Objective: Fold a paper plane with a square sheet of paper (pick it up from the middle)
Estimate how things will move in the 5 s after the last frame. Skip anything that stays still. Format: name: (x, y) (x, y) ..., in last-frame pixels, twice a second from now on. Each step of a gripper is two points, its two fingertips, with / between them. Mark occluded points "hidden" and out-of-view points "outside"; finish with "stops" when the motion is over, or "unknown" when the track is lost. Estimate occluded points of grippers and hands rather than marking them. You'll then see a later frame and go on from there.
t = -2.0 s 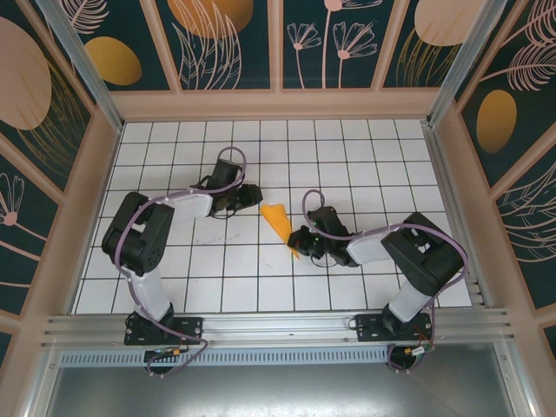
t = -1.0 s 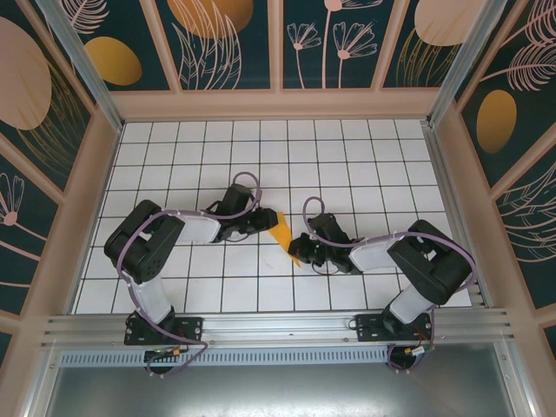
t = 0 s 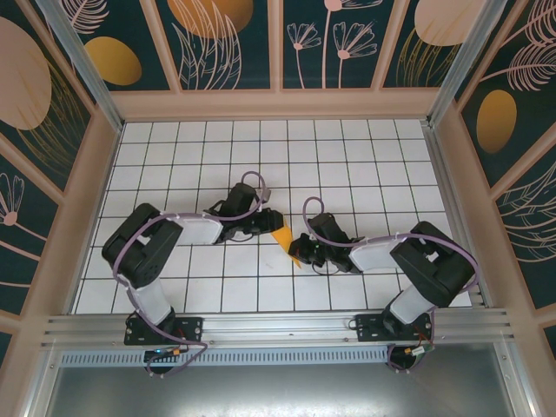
robot's right gripper: (290, 252)/(290, 252) (284, 244)/(285, 244) (284, 248)/(285, 248) (303, 270)/(303, 271) (289, 245)/(290, 245) (289, 250)/(290, 251) (292, 249)/(295, 251) (285, 249)/(287, 250) (279, 260)/(282, 261) (291, 226)/(297, 229) (302, 222)/(309, 226)

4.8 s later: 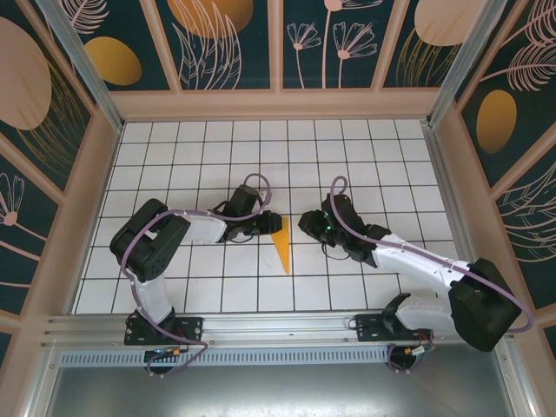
robot's left gripper: (275, 225)/(281, 224) (275, 225)/(281, 224) (275, 225)/(281, 224) (276, 224)/(282, 224) (275, 224)/(282, 224) (274, 223)/(282, 222) (270, 221)/(278, 220) (254, 211)/(263, 210) (251, 212)/(265, 210) (263, 223)/(287, 221) (264, 227)/(286, 228)
robot's right gripper: (301, 221)/(308, 225) (307, 230)/(311, 232) (294, 237)/(294, 238) (278, 248)/(278, 248) (283, 254)/(284, 254) (290, 259)/(290, 259) (287, 259)/(288, 260) (284, 259)/(285, 259) (285, 235)/(295, 241) (306, 241)/(317, 248) (307, 242)/(320, 251)

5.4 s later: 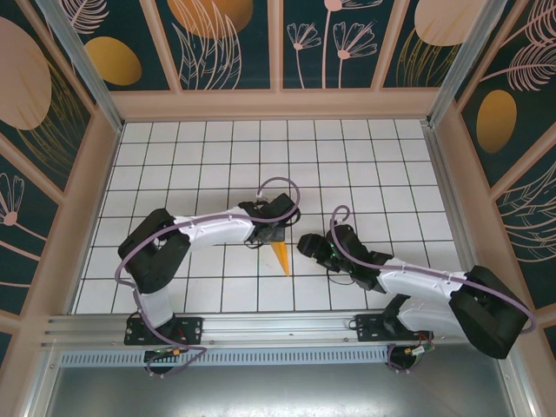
orange folded paper plane: (276, 240) (275, 240) (274, 241) (274, 241) (273, 241) (272, 240) (272, 235) (274, 221) (276, 215) (275, 214) (274, 205)
robot's left gripper: (260, 230)/(276, 230) (255, 236)/(261, 236) (256, 235)/(260, 235) (256, 235)/(260, 235) (256, 235)/(260, 235) (255, 235)/(260, 235) (255, 232)/(263, 232) (227, 223)/(241, 221) (216, 226)/(231, 223) stops
robot's right gripper: (301, 243)/(315, 251) (286, 243)/(301, 248) (274, 246)/(288, 248) (270, 249)/(284, 251) (269, 250)/(279, 251) (271, 249)/(278, 250) (273, 249)/(275, 249) (277, 226)/(278, 226) (282, 225)/(284, 225) (281, 226)/(287, 226) (279, 220)/(287, 220)

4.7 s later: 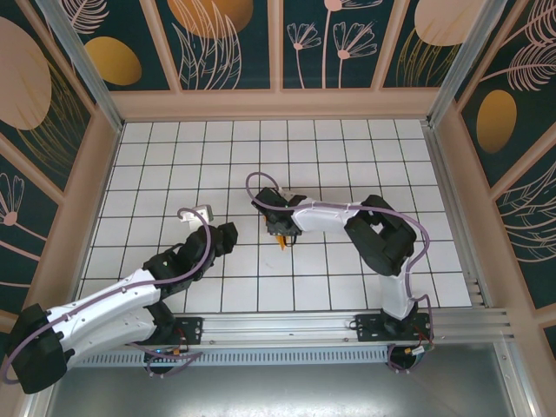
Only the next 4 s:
orange folded paper plane: (275, 214) (274, 200) (279, 196) (282, 194) stops
robot's left gripper: (215, 229)/(230, 225) (216, 229)/(231, 225) (216, 230)/(231, 226) (218, 230)/(233, 227) (215, 229)/(231, 225) (162, 216)/(192, 202) (141, 214)/(172, 202) (141, 203)/(172, 194) (142, 192)/(173, 185)
robot's right gripper: (279, 225)/(287, 226) (279, 211)/(288, 212) (277, 207)/(290, 207) (279, 201)/(295, 201) (295, 171)/(317, 173) (378, 198)/(404, 207) (376, 196)/(401, 200) (374, 191)/(398, 192) (379, 185)/(409, 191)

